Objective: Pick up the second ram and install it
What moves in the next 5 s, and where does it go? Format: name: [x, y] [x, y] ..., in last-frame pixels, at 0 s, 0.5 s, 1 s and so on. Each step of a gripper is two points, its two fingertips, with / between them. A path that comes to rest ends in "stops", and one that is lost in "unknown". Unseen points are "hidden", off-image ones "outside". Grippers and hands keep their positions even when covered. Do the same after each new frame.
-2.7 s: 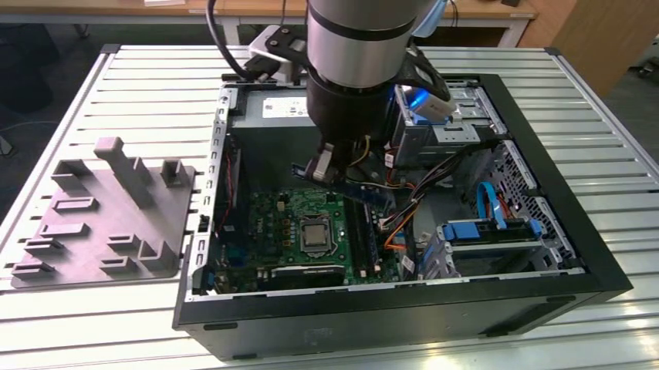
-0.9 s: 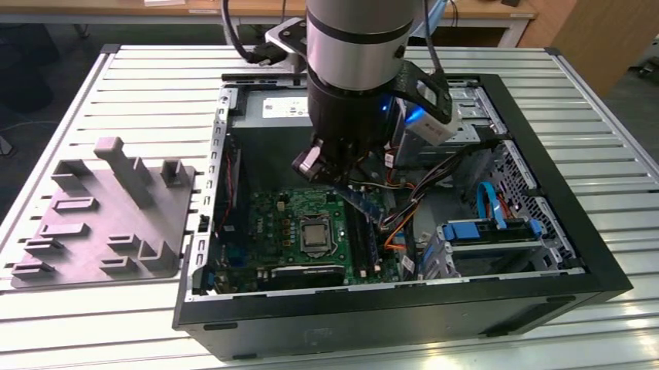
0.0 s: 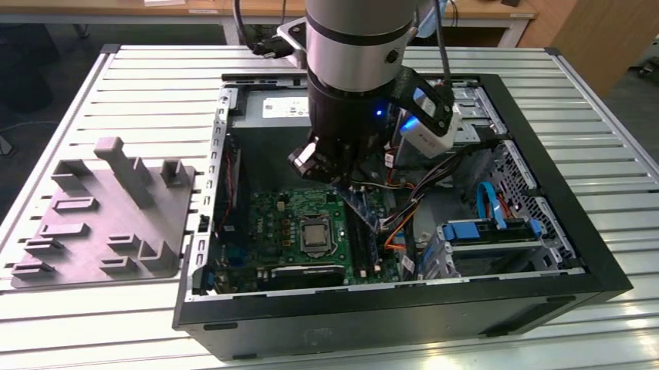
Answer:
RAM stick: [344, 191] [345, 193] [345, 194] [346, 195] [347, 197] [347, 198] [347, 199] [348, 199] [349, 200] [352, 201] [354, 203]
gripper: [344, 191]/[343, 191] [345, 191]/[344, 192] [346, 192]/[345, 192] [347, 192]/[346, 193] [348, 193]/[347, 193] [349, 194]/[348, 194] [349, 194]/[348, 194] [350, 195]/[348, 195] [350, 195]/[349, 195] [353, 195]/[352, 195] [357, 196]/[356, 196]

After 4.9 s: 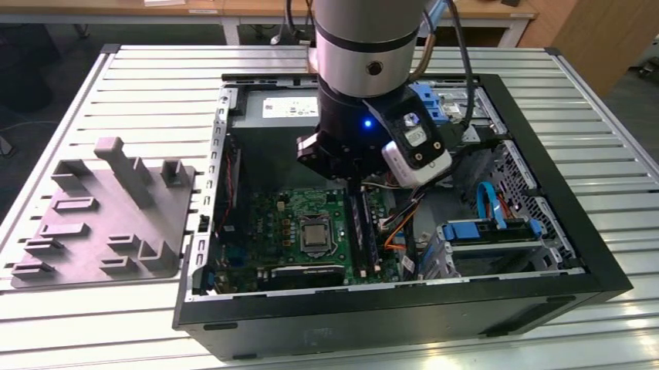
RAM stick: [354, 202] [355, 204] [356, 205] [357, 206] [358, 208] [359, 209] [360, 210] [361, 211] stops
gripper: [356, 196]/[355, 196] [357, 197]/[356, 197] [356, 200]/[355, 200] [356, 202]/[355, 202] [360, 202]/[359, 202] [360, 205]/[359, 205] [361, 206]/[360, 207] [365, 207]/[364, 207] stops

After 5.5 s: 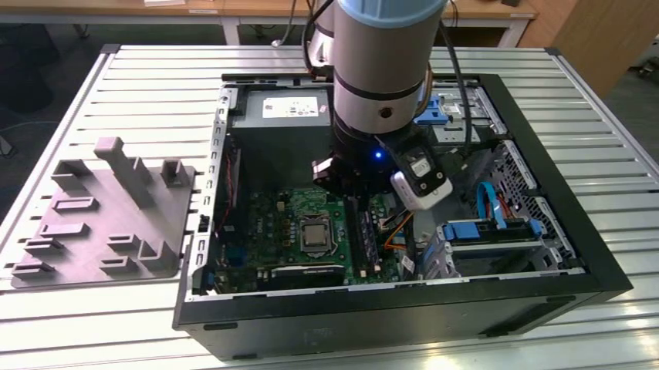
RAM stick: [364, 215] [364, 216] [364, 217] [363, 219] [363, 220] [362, 222] [361, 223] stops

